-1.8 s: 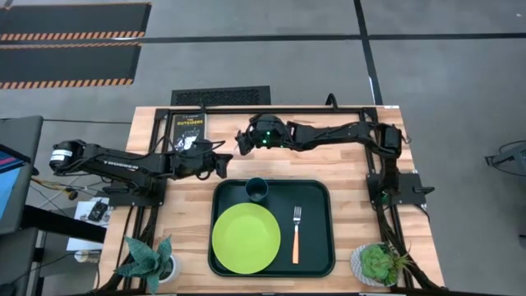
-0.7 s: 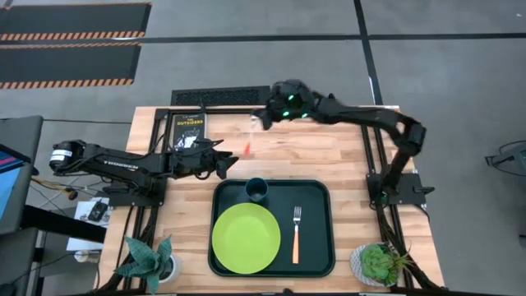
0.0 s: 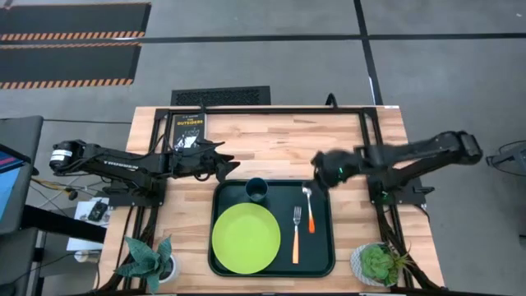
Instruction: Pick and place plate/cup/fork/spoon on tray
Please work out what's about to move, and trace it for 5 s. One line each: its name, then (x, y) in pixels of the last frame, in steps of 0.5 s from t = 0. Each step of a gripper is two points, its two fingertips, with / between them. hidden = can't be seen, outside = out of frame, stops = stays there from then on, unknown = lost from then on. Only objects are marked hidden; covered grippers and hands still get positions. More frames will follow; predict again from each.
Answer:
orange-handled spoon: (310, 209) (310, 224) (310, 236) stops
robot's left gripper: (235, 157)/(240, 163) (234, 156)/(240, 161) (234, 155)/(240, 161) (234, 154)/(239, 160) (234, 154)/(239, 159) (233, 153)/(239, 158) (233, 151)/(239, 156) (233, 151)/(239, 156) (230, 141)/(235, 146) (206, 120)/(210, 132) (212, 134)/(212, 144)
robot's right gripper: (304, 187)/(304, 187) (307, 215)/(307, 215) (307, 218)/(307, 218) (308, 220)/(309, 219) (307, 220)/(309, 218) (304, 222)/(309, 218) (304, 221)/(308, 218) (307, 213)/(311, 210) (294, 199)/(296, 194) (333, 156)/(331, 146) (340, 163)/(336, 154)

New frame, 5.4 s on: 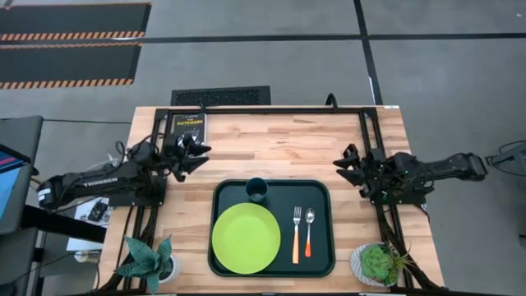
robot's right gripper: (339, 170)/(335, 162) (331, 176)/(329, 168) (327, 180)/(325, 171) (325, 183)/(323, 174) (333, 181)/(330, 172) (335, 182)/(332, 172) (331, 186)/(329, 176) stops

